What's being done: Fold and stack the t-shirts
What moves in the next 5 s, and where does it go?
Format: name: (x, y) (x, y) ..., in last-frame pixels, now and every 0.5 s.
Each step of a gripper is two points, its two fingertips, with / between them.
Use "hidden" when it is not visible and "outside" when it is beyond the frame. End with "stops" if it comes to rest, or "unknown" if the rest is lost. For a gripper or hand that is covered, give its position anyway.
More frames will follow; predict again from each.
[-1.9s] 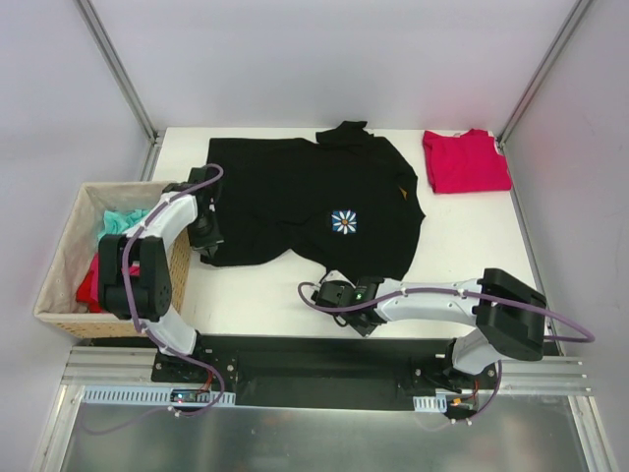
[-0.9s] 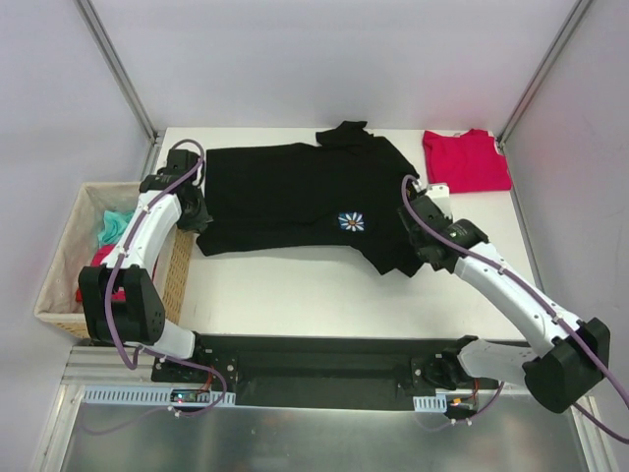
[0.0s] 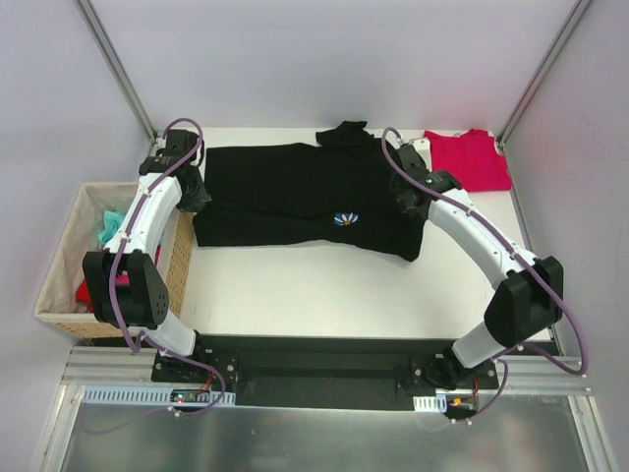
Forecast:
robot's left gripper: (195, 209)/(196, 208) (193, 212)/(194, 212) (192, 213)/(193, 213) (187, 223)/(189, 222) (187, 232)/(188, 231) (188, 226)/(189, 226) (186, 226)/(187, 226) (192, 221)/(193, 220) (192, 213)/(193, 213) (191, 204)/(207, 199) (194, 207)/(224, 197)
robot's right gripper: (422, 202)/(422, 202) (411, 183)/(412, 183) (397, 168)/(398, 168) (398, 155)/(398, 154) (401, 154)/(401, 154) (405, 156)/(406, 156) (403, 172)/(403, 172) (396, 175)/(396, 175) (392, 169)/(392, 169) (370, 173)/(398, 165) (374, 193)/(402, 185)

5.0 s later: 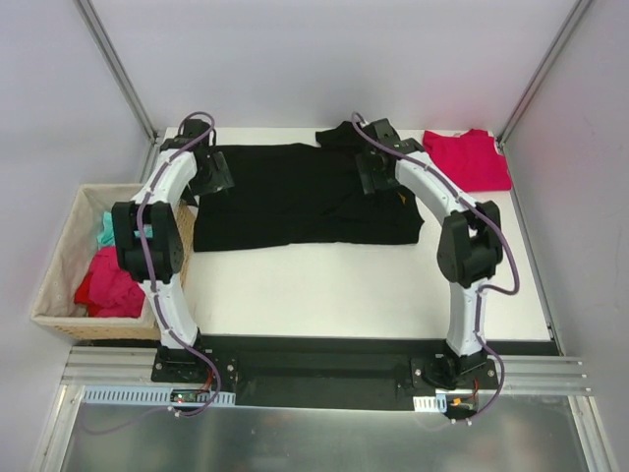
black t-shirt: (310, 191) (310, 191) (310, 191) (310, 191) (310, 191) (310, 192) (313, 194) (322, 202) (333, 216) stops
robot's left gripper: (194, 205)/(223, 195) (187, 227)/(220, 217) (191, 224)/(224, 214) (201, 236)/(233, 230) (202, 242)/(234, 237) (202, 243)/(234, 237) (209, 241)/(240, 236) (227, 245)/(258, 243) (229, 261)/(261, 261) (226, 270)/(259, 270) (223, 256)/(256, 255)
robot's right gripper: (374, 190)/(402, 183) (374, 224)/(402, 216) (373, 219)/(401, 214) (373, 219)/(400, 214) (374, 222)/(401, 217) (371, 232)/(398, 230) (373, 232)/(399, 236) (377, 243)/(403, 249) (390, 265)/(417, 271) (401, 277)/(429, 285) (384, 220)/(414, 225)

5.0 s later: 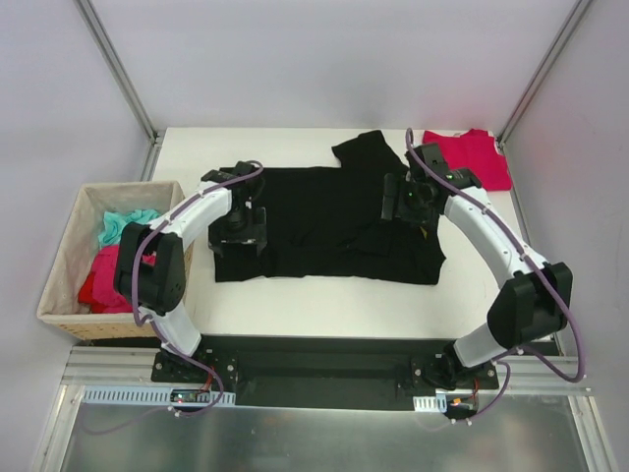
black t-shirt: (332, 217) (332, 217) (332, 217) (335, 221) (343, 228) (348, 234) stops
robot's left gripper: (222, 254)/(256, 253) (215, 247)/(251, 246) (214, 245)/(250, 244) stops
robot's right gripper: (383, 220)/(412, 223) (379, 249)/(407, 252) (382, 264)/(409, 267) (388, 262)/(414, 269) (399, 270)/(425, 280) (413, 262)/(442, 271) (392, 254)/(411, 254) (393, 264)/(409, 265) (396, 273)/(412, 273) (403, 271)/(403, 271) (377, 229)/(381, 229)

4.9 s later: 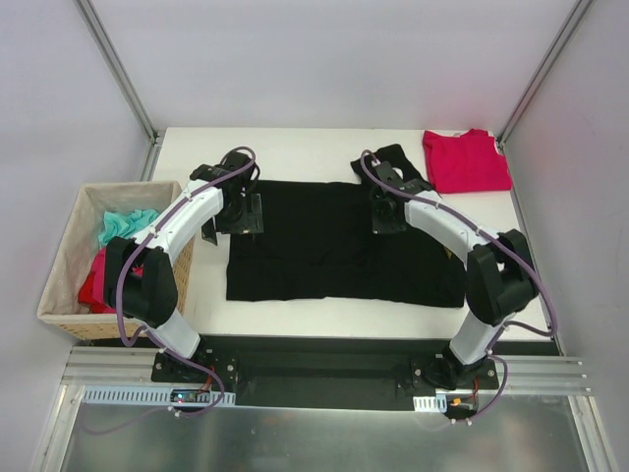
robot's left gripper: (216, 242)/(252, 239) (216, 244)/(252, 241) (215, 248)/(252, 245) (216, 248)/(252, 246) (216, 248)/(252, 246) (224, 262)/(235, 261) (231, 272)/(239, 270) (227, 273)/(236, 271) (229, 277)/(238, 275) (233, 275)/(235, 275) (234, 259)/(235, 258)
robot's right gripper: (383, 233)/(383, 233) (354, 244)/(386, 238) (386, 274)/(420, 268) (395, 275)/(428, 273) (394, 272)/(427, 270) stops

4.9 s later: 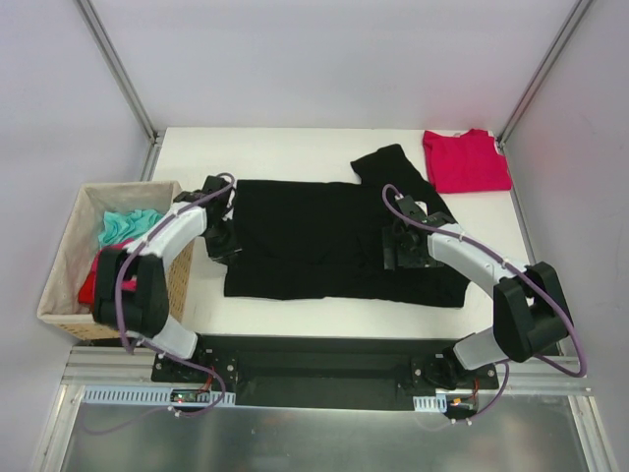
robot's left gripper: (234, 265)/(235, 265) (230, 260)/(231, 260) (229, 260)/(230, 260) (230, 266)/(235, 265) (216, 269)/(251, 264) (220, 275)/(235, 272) (214, 271)/(231, 266) (222, 276)/(238, 270) (217, 274)/(232, 268) (219, 281)/(233, 275) (223, 277)/(232, 273)
robot's right gripper: (394, 267)/(428, 265) (390, 269)/(423, 266) (387, 267)/(420, 262) (385, 268)/(419, 262) (383, 265)/(417, 259) (385, 267)/(418, 261) stops

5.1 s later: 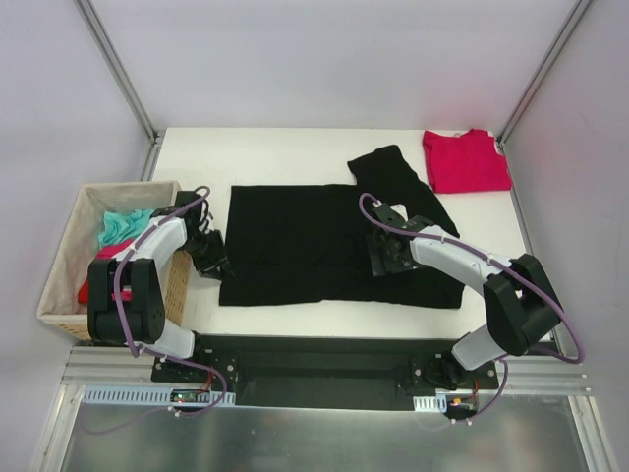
robot's left gripper: (223, 277)/(232, 272) (224, 269)/(229, 267) (226, 268)/(228, 267) (237, 264)/(240, 264) (234, 259)/(237, 259) (233, 242)/(235, 241) (234, 230)/(237, 230) (211, 248)/(241, 239) (207, 242)/(240, 231) (206, 247)/(239, 236) (220, 253)/(252, 244)
robot's right gripper: (385, 271)/(418, 265) (385, 271)/(417, 265) (385, 272)/(417, 265) (383, 273)/(414, 266) (384, 269)/(417, 262) (391, 249)/(424, 244) (400, 243)/(433, 241) (401, 245)/(434, 243) (371, 243)/(402, 237) (358, 254)/(380, 247) (358, 255)/(379, 249)

